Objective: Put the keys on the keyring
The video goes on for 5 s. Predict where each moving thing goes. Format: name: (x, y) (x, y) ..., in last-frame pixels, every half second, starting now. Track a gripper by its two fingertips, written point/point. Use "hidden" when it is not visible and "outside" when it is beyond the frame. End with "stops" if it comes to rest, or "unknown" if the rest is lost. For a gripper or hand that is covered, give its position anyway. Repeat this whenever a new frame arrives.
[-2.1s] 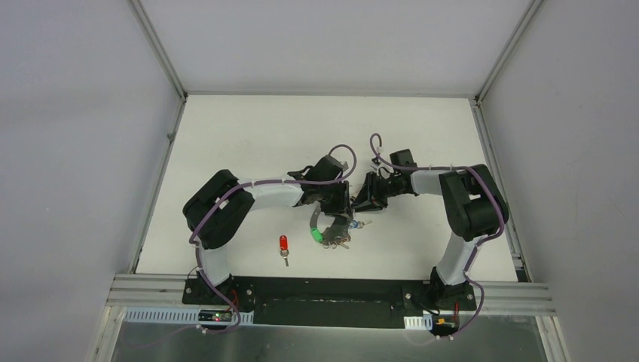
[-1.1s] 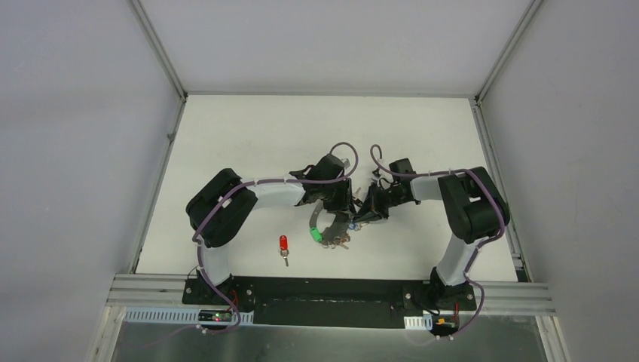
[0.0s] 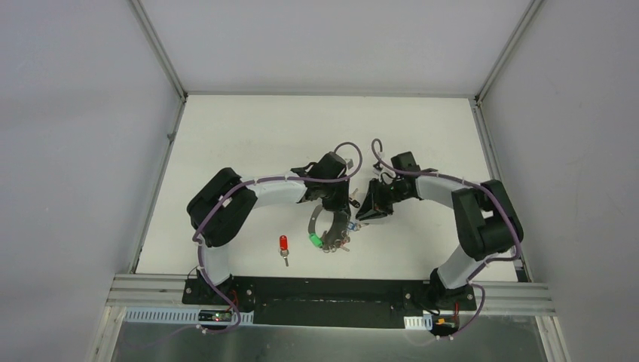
large metal keyring with tagged keys: (329, 224) (337, 219) (345, 219) (338, 227) (337, 230) (337, 232) (337, 234) (337, 235) (339, 235) (343, 234) (347, 232)
robot's left gripper: (352, 213)/(352, 213) (350, 202)/(350, 202) (347, 204)/(347, 204) (346, 209)/(346, 209) (347, 213)/(347, 213) (348, 220)/(348, 220) (346, 221)/(346, 221) (347, 223)/(347, 223) (346, 222)/(346, 224) (338, 220)/(340, 229) (348, 221)/(350, 231)
robot's right gripper: (356, 216)/(359, 218) (357, 196)/(367, 198) (357, 194)/(364, 188) (357, 206)/(362, 196) (356, 215)/(360, 207) (352, 223)/(352, 214) (346, 232)/(346, 226) (344, 229)/(344, 227) (344, 227)/(344, 227) (349, 224)/(349, 224) (358, 231)/(358, 231)

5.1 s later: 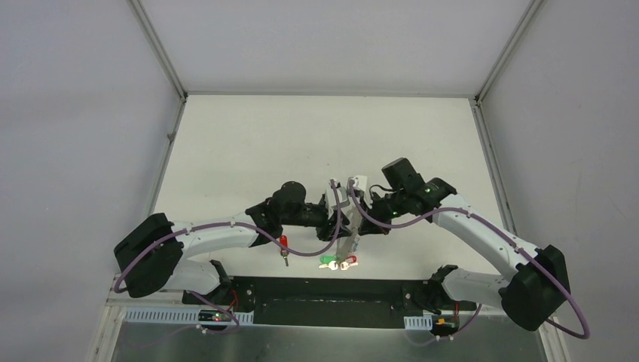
large metal keyring with tagged keys: (348, 232) (350, 237) (350, 238) (350, 237) (350, 236) (348, 234) (346, 235) (347, 240) (352, 244) stops
robot's right gripper: (359, 232)/(359, 232) (359, 232)/(359, 231) (359, 232)/(359, 232) (358, 232)/(358, 231) (357, 235)/(360, 223) (351, 225)/(352, 221) (349, 228)/(349, 223) (348, 229)/(348, 228) (351, 230)/(351, 229) stops

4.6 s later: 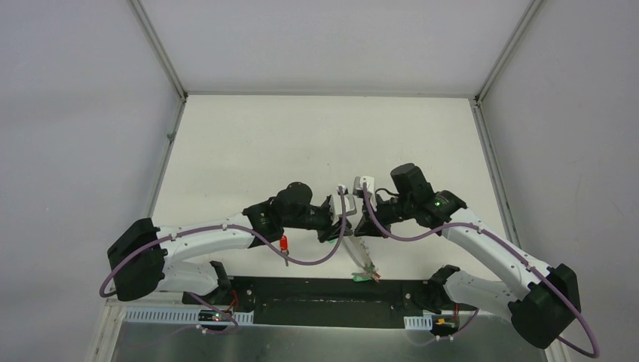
large metal keyring with tagged keys: (354, 247) (353, 245) (352, 245) (350, 241) (347, 238) (352, 240) (358, 242) (362, 242) (364, 241) (361, 235) (356, 229)
robot's left gripper: (354, 226)/(354, 231) (356, 231)/(356, 231) (350, 232)/(350, 232) (350, 229)/(350, 229) (350, 227)/(350, 227) (348, 225)/(348, 231) (347, 223)/(349, 231) (353, 224)/(355, 232) (360, 229)/(360, 229) (357, 227)/(357, 227) (353, 218)/(353, 218)
robot's right gripper: (354, 233)/(354, 233) (354, 233)/(354, 233) (355, 236)/(358, 224) (353, 232)/(354, 224) (350, 231)/(350, 227) (350, 229)/(350, 229) (355, 228)/(355, 228) (360, 229)/(360, 229) (360, 229)/(360, 229) (361, 235)/(364, 222) (358, 232)/(360, 226)

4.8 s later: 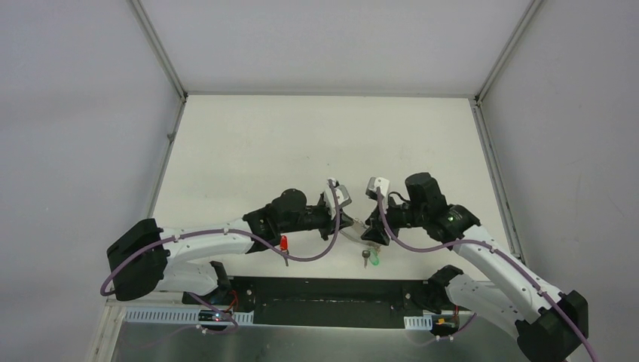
large metal keyring with tagged keys: (359, 232) (352, 225) (352, 222) (346, 218) (342, 216) (342, 215) (340, 218) (342, 219) (344, 218) (345, 216) (345, 212)
robot's left gripper: (355, 220)/(355, 220) (353, 216)/(353, 216) (352, 214)/(352, 214) (339, 209)/(339, 209) (336, 204)/(336, 204) (338, 203)/(338, 203) (335, 205)/(335, 205) (335, 203)/(335, 203) (336, 203)/(336, 203) stops
robot's right gripper: (361, 236)/(365, 224) (356, 230)/(356, 227) (354, 232)/(356, 225) (355, 221)/(367, 204) (349, 222)/(355, 201) (342, 214)/(346, 203) (341, 212)/(341, 211) (345, 212)/(345, 212) (347, 213)/(347, 212) (346, 210)/(346, 209) (346, 207)/(346, 207)

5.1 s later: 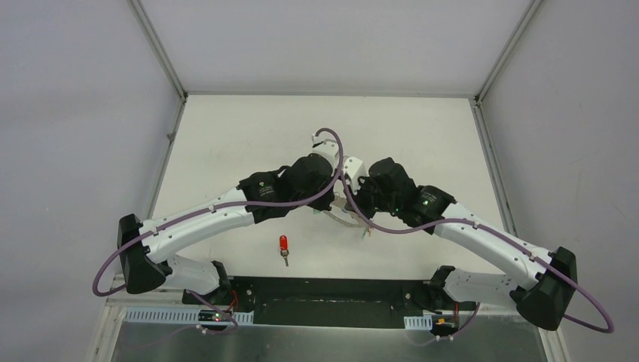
robot's left gripper: (334, 196)/(334, 196) (335, 194)/(335, 194) (338, 191)/(338, 191) (336, 192)/(336, 192) (334, 192)/(334, 192) (334, 191)/(334, 191) (337, 190)/(337, 190) (339, 190)/(339, 190) (339, 185)/(339, 185) (331, 186)/(331, 186) (320, 189)/(320, 189)
robot's right gripper: (346, 206)/(347, 205) (347, 203)/(348, 202) (350, 200)/(350, 199) (350, 201)/(350, 200) (348, 202)/(349, 202) (349, 202)/(350, 201) (350, 201)/(351, 200) (350, 202)/(351, 201) (350, 199)/(350, 198) (343, 203)/(344, 203) (334, 206)/(334, 206)

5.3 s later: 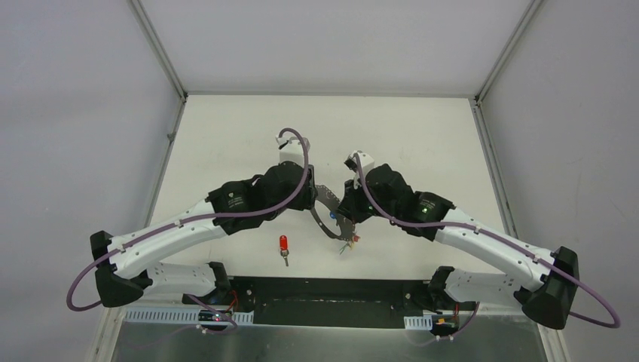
large metal keyring with tagged keys: (332, 212) (335, 212) (336, 213) (336, 214) (335, 217) (337, 217) (341, 214) (346, 210) (340, 216) (341, 227) (342, 230)
robot's left gripper: (308, 189)/(317, 191) (310, 188)/(327, 190) (335, 200)/(342, 199) (335, 192)/(340, 190) (336, 189)/(339, 188) (336, 189)/(340, 188) (332, 188)/(337, 187) (330, 191)/(335, 190) (331, 191)/(341, 192) (336, 208)/(346, 208) (343, 225)/(352, 225)
robot's right gripper: (337, 208)/(338, 208) (343, 208)/(344, 208) (343, 208)/(344, 208) (344, 207)/(344, 207) (343, 209)/(343, 209) (342, 210)/(342, 210) (352, 201)/(353, 200) (352, 206)/(353, 206) (351, 210)/(351, 209) (351, 223)/(351, 222) (351, 225)/(351, 224)

